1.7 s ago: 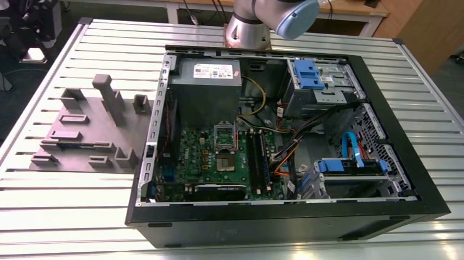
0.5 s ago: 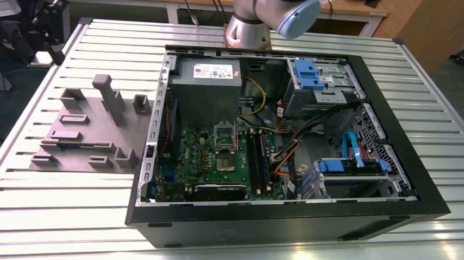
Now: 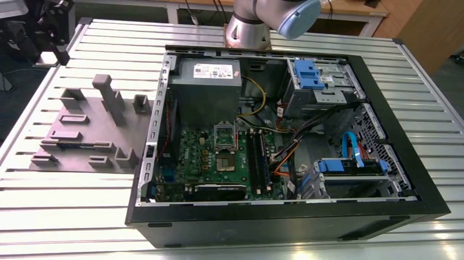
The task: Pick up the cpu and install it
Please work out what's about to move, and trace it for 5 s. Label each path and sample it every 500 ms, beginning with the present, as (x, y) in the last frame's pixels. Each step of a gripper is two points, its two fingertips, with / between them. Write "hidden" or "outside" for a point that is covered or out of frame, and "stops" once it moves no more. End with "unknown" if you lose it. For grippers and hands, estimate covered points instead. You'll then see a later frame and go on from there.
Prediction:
square silver CPU chip: (48, 58) (51, 58) (54, 58) (55, 58) (57, 58) (60, 58) (63, 58) (65, 59) (67, 59) (69, 59) (72, 59)
gripper: (65, 67)/(40, 67) (69, 67)/(44, 67) (71, 68)/(46, 67) (73, 68)/(48, 67) (75, 68)/(50, 67) (76, 68)/(51, 67) (78, 68)/(54, 67) (81, 68)/(56, 67) (84, 68)/(59, 67) (86, 68)/(62, 67) (89, 68)/(64, 67)

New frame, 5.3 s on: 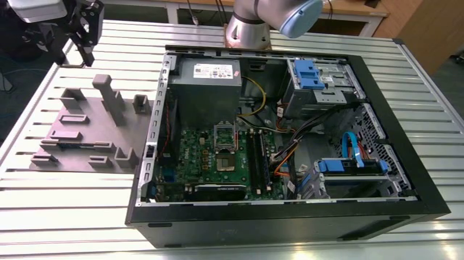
square silver CPU chip: (73, 59) (75, 59) (77, 59) (80, 59) (82, 60) (85, 60) (88, 60) (90, 61) (90, 62) (92, 63) (97, 63)
gripper: (90, 68)/(65, 67) (91, 68)/(67, 67) (94, 68)/(69, 67) (96, 68)/(71, 67) (99, 68)/(75, 67) (103, 68)/(79, 67) (105, 68)/(80, 67) (106, 69)/(82, 68) (106, 70)/(82, 69) (109, 71)/(84, 70) (113, 71)/(89, 70)

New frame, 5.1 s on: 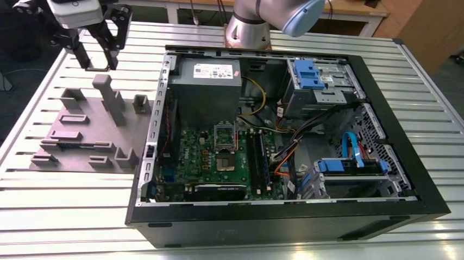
square silver CPU chip: (98, 63) (103, 63) (108, 63) (112, 64) (116, 64) (120, 64) (124, 64) (127, 64) (130, 64) (134, 65) (137, 65)
gripper: (114, 71)/(90, 70) (119, 71)/(95, 70) (123, 71)/(99, 70) (127, 71)/(103, 71) (132, 71)/(108, 71) (136, 71)/(112, 71) (140, 72)/(116, 71) (143, 72)/(119, 71) (146, 72)/(122, 71) (149, 72)/(125, 71) (152, 72)/(128, 71)

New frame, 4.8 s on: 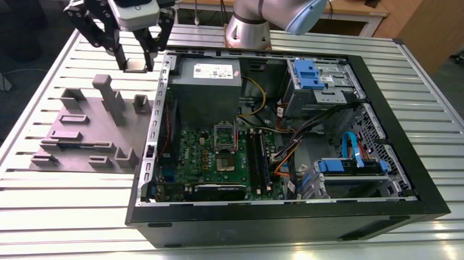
square silver CPU chip: (136, 65) (139, 65) (142, 65) (144, 65) (147, 65) (150, 65) (153, 65) (156, 66) (159, 66) (162, 66) (165, 66)
gripper: (151, 72)/(127, 71) (154, 72)/(130, 71) (157, 72)/(133, 71) (159, 72)/(136, 71) (162, 72)/(139, 71) (165, 72)/(141, 71) (167, 72)/(144, 71) (170, 72)/(147, 71) (173, 72)/(150, 71) (176, 72)/(152, 71) (178, 72)/(155, 71)

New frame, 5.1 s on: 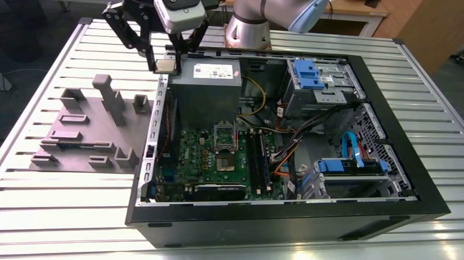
square silver CPU chip: (165, 66) (168, 66) (171, 66) (174, 66) (177, 66) (180, 66) (183, 66) (185, 66) (188, 66) (190, 67) (193, 67)
gripper: (179, 72)/(156, 71) (182, 72)/(159, 71) (184, 72)/(162, 72) (187, 72)/(164, 72) (191, 73)/(168, 72) (193, 73)/(170, 72) (196, 73)/(173, 72) (198, 73)/(176, 72) (201, 73)/(178, 72) (203, 73)/(181, 72) (206, 73)/(183, 72)

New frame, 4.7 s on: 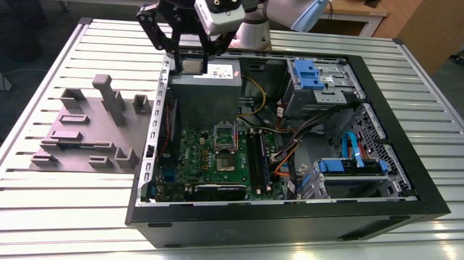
square silver CPU chip: (191, 67) (194, 67) (197, 67) (200, 67) (202, 67) (205, 67) (207, 67) (208, 67) (208, 67) (210, 67) (214, 68)
gripper: (204, 73)/(182, 72) (207, 73)/(184, 72) (209, 73)/(187, 72) (212, 73)/(189, 72) (215, 73)/(192, 72) (217, 73)/(195, 72) (219, 73)/(197, 72) (220, 73)/(198, 72) (221, 73)/(198, 72) (221, 73)/(198, 72) (224, 73)/(202, 72)

